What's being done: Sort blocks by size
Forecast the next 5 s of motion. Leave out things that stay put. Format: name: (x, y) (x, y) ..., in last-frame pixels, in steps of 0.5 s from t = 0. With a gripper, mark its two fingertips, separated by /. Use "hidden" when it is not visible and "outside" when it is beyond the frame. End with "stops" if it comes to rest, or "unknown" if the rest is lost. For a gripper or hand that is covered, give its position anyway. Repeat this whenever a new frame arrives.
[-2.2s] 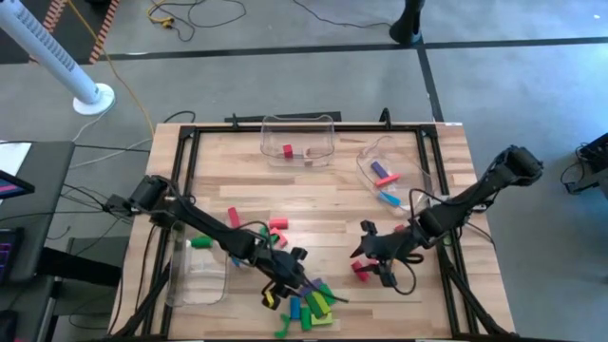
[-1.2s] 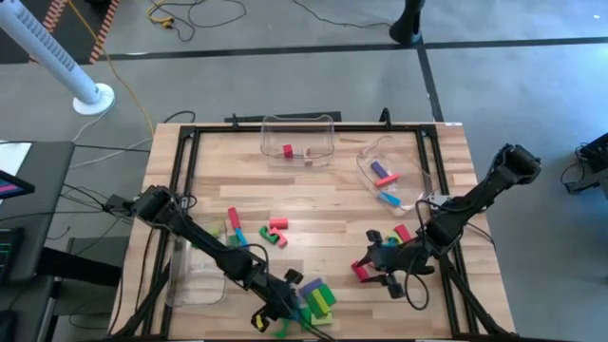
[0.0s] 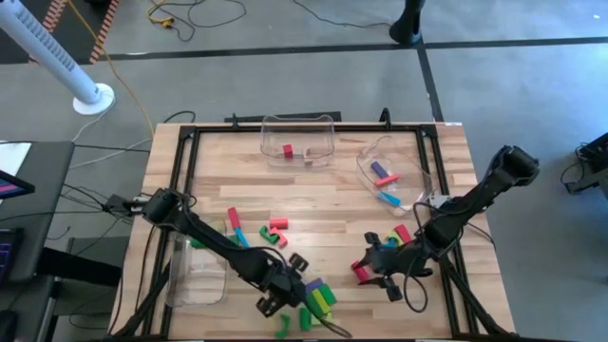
blue cylinder block: hidden hidden hidden hidden hidden (284, 257) (269, 256) (244, 255) hidden hidden hidden
red cylinder block: (278, 223) (279, 220) (280, 216) (280, 213) (281, 205) (282, 196) (284, 189) (285, 182) (287, 173) stops
robot's left gripper: (299, 288)/(293, 295) (292, 263)/(285, 277) (286, 250)/(281, 264) (285, 255)/(282, 262) (285, 254)/(282, 262) (291, 254)/(288, 263) (274, 254)/(271, 264) (244, 251)/(242, 261) (219, 245)/(219, 255) (206, 246)/(206, 256) (202, 249)/(202, 258)

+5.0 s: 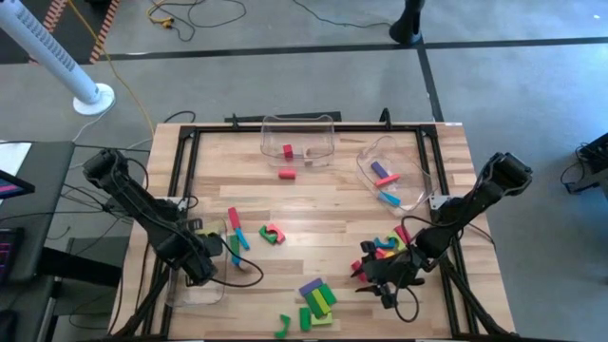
robot's left gripper: (202, 249)/(202, 258) (203, 252)/(204, 261) (202, 252)/(203, 262) (202, 251)/(203, 263) (209, 246)/(211, 258) (241, 247)/(239, 261) (264, 253)/(261, 267) (277, 255)/(274, 268) (282, 254)/(279, 267) stops
robot's right gripper: (356, 291)/(351, 276) (356, 291)/(351, 276) (356, 291)/(351, 276) (356, 291)/(351, 276) (355, 291)/(350, 276) (347, 281)/(343, 266) (335, 269)/(332, 253) (333, 274)/(327, 259) (328, 291)/(321, 277) (320, 290)/(314, 276) (319, 284)/(314, 270)

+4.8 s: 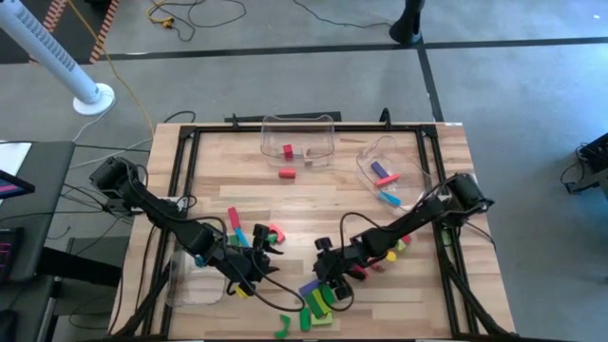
purple rectangular block: (311, 287) (307, 288) (306, 275) (307, 272) (307, 272) (307, 272) (306, 272) (305, 272) (303, 269) (303, 260) (304, 258)
robot's left gripper: (283, 255)/(280, 268) (283, 255)/(280, 268) (283, 255)/(280, 268) (283, 255)/(280, 268) (283, 255)/(280, 268) (283, 255)/(280, 268) (283, 255)/(280, 268) (283, 255)/(280, 269) (283, 255)/(280, 268) (292, 249)/(289, 261) (297, 250)/(295, 258)
robot's right gripper: (318, 284)/(313, 270) (318, 283)/(312, 270) (316, 269)/(312, 257) (313, 266)/(309, 254) (313, 275)/(307, 260) (313, 274)/(307, 259) (316, 270)/(310, 256) (314, 272)/(310, 262) (312, 268)/(309, 260) (312, 261)/(309, 251) (313, 260)/(309, 250)

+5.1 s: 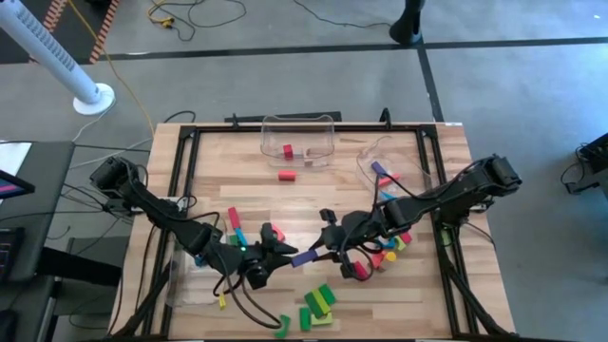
purple rectangular block: (304, 257) (302, 254) (301, 253) (304, 243) (311, 227) (315, 217) (316, 217) (318, 217) (324, 213) (345, 193) (376, 166)
robot's left gripper: (298, 252)/(295, 259) (304, 259)/(302, 264) (302, 255)/(301, 258) (301, 250)/(301, 253) (312, 223)/(311, 228) (316, 215)/(315, 220) (315, 216)/(315, 221) (315, 216)/(315, 221) (308, 215)/(307, 226) (287, 220)/(285, 232) (283, 234)/(280, 246)
robot's right gripper: (313, 260)/(309, 250) (310, 257)/(307, 247) (311, 257)/(308, 247) (316, 252)/(312, 235) (326, 235)/(325, 214) (322, 228)/(324, 208) (319, 221)/(320, 208) (319, 219)/(320, 212) (326, 218)/(326, 211) (347, 199)/(349, 193) (382, 168)/(386, 162)

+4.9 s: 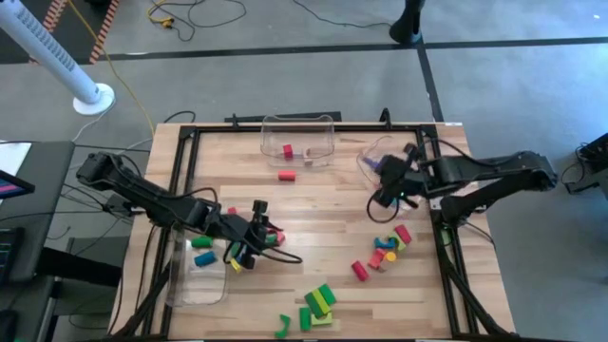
purple rectangular block: (374, 164) (382, 171) (384, 169) (382, 175) (375, 174) stops
robot's left gripper: (283, 232)/(280, 244) (283, 238)/(281, 251) (283, 238)/(280, 251) (283, 238)/(280, 251) (283, 237)/(281, 249) (283, 223)/(281, 234) (277, 222)/(273, 233) stops
robot's right gripper: (376, 172)/(379, 167) (391, 165)/(395, 161) (389, 174)/(393, 170) (390, 186)/(394, 182) (387, 187)/(395, 180) (378, 178)/(387, 169) (362, 186)/(369, 176) (351, 211)/(354, 197) (354, 221)/(356, 206) (354, 223)/(356, 208) (355, 228)/(356, 212)

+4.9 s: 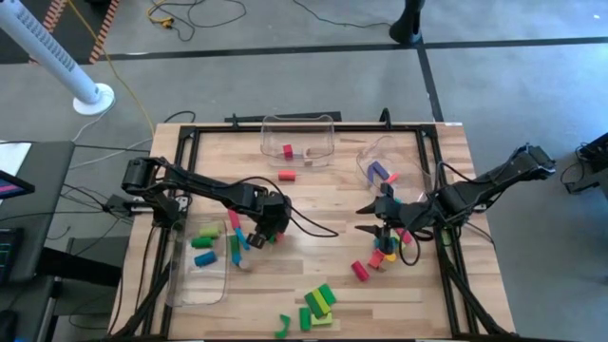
red arch block: (276, 234) (277, 233) (287, 224) (304, 211) (315, 201) stops
robot's left gripper: (277, 225)/(274, 230) (278, 227)/(276, 230) (288, 222)/(286, 225) (305, 203)/(304, 206) (317, 193)/(316, 196) (317, 195)/(317, 198) (318, 195)/(317, 198) (317, 195)/(317, 198) (317, 195)/(317, 198) (314, 195)/(313, 201) (291, 189)/(289, 202)
robot's right gripper: (355, 228)/(356, 212) (352, 230)/(354, 215) (353, 233)/(354, 218) (348, 232)/(348, 215) (340, 227)/(341, 208) (327, 219)/(332, 196) (317, 219)/(320, 195) (314, 212)/(318, 191) (315, 207)/(317, 195) (315, 208)/(317, 196) (316, 200)/(318, 189)

